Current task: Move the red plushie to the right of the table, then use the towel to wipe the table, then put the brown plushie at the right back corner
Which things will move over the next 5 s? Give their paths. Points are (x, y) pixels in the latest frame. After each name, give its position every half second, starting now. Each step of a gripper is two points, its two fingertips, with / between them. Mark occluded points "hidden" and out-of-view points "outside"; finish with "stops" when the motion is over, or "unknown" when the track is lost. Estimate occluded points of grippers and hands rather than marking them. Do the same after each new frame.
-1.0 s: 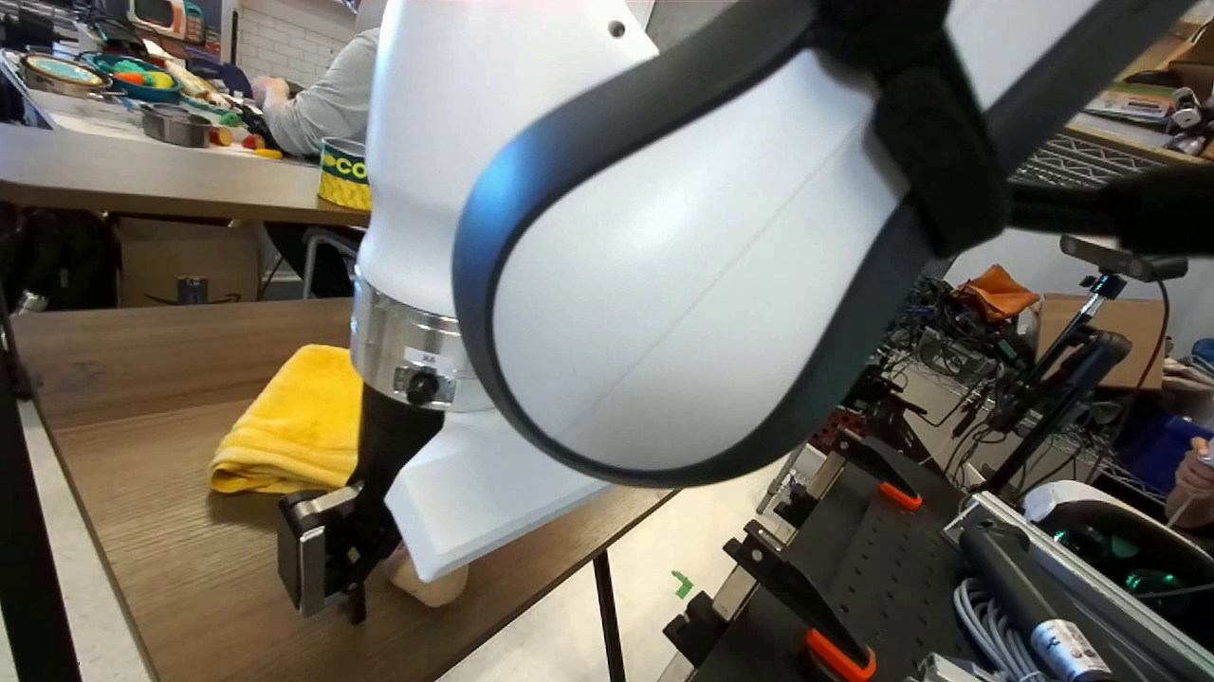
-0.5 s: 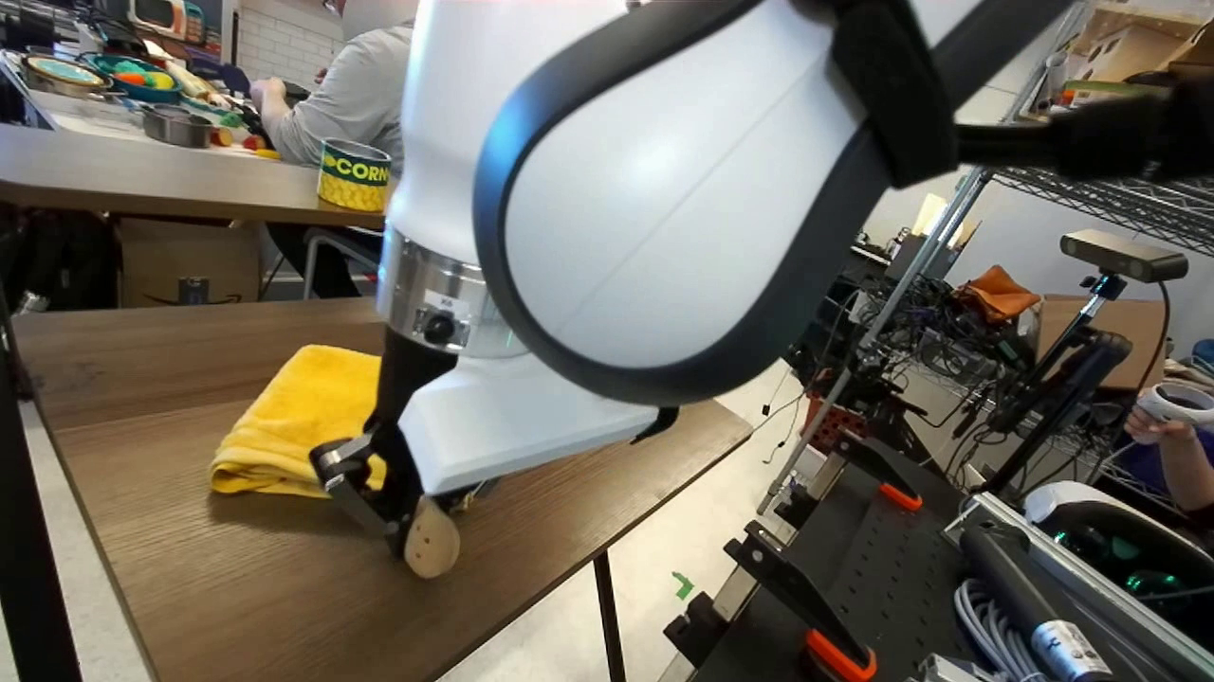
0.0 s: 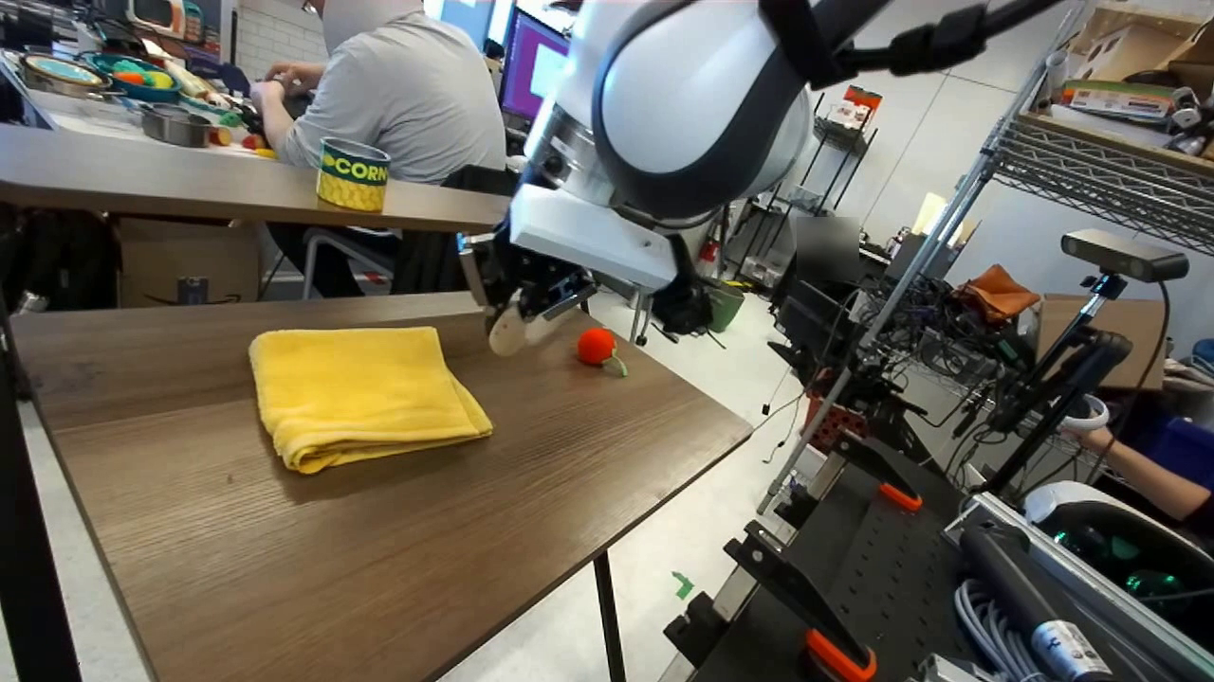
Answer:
light brown plushie: (518, 330) (552, 311) (586, 292) (566, 306) (554, 314) hidden hidden (554, 314) stops
folded yellow towel: (360, 396) (360, 396) (360, 396) (360, 396) (360, 396) (360, 400) (359, 411) (357, 422) (357, 426) (367, 433) (356, 474)
gripper: (503, 334)/(489, 332) (579, 286)/(569, 282) (599, 297)/(591, 292) (585, 329)/(576, 323) (572, 319)/(536, 293) (485, 310)/(425, 263) (380, 370)/(296, 321) (382, 381)/(281, 351) (330, 327)/(198, 299) (399, 402)/(288, 392) (429, 452)/(325, 452)

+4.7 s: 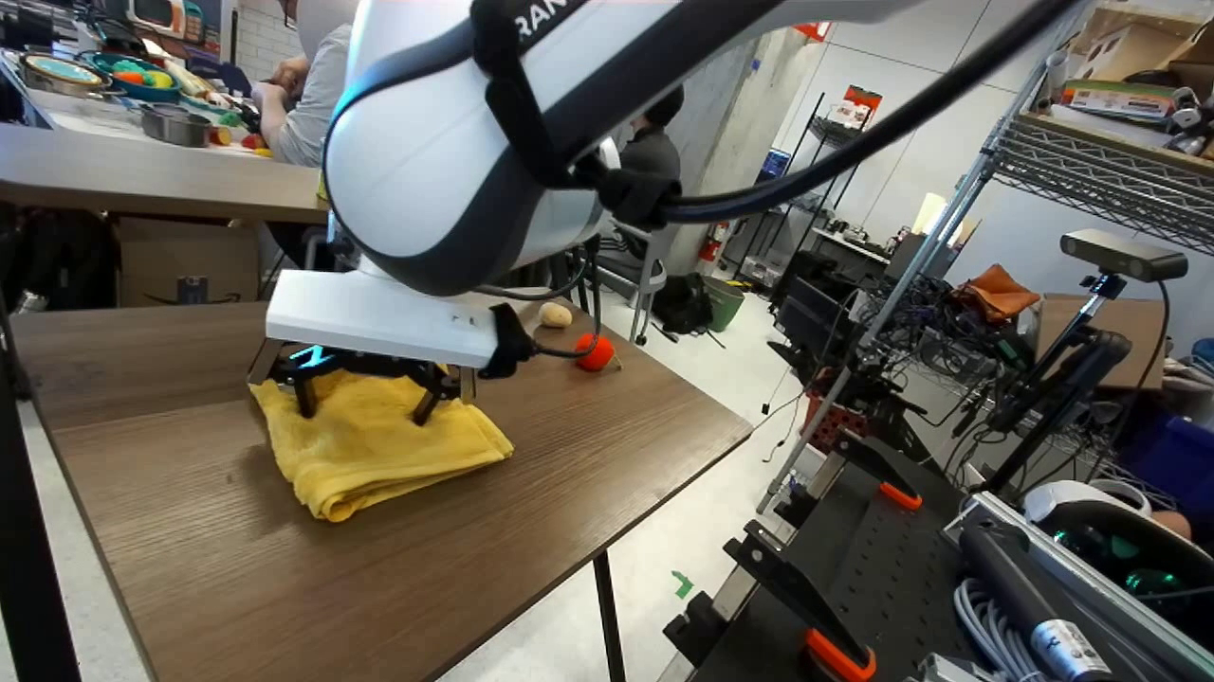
folded yellow towel: (376, 438) (340, 505) (303, 572) (422, 522) (536, 474) (604, 436) (537, 468) (410, 493) (438, 418) (435, 404) (365, 452)
gripper: (419, 424)/(313, 417) (423, 466)/(315, 476) (354, 555)/(206, 614) (435, 532)/(314, 578) (554, 465)/(469, 473) (625, 441)/(555, 432) (549, 463)/(467, 459) (416, 507)/(297, 523) (471, 406)/(391, 391) (458, 379)/(384, 356) (307, 410)/(189, 395)

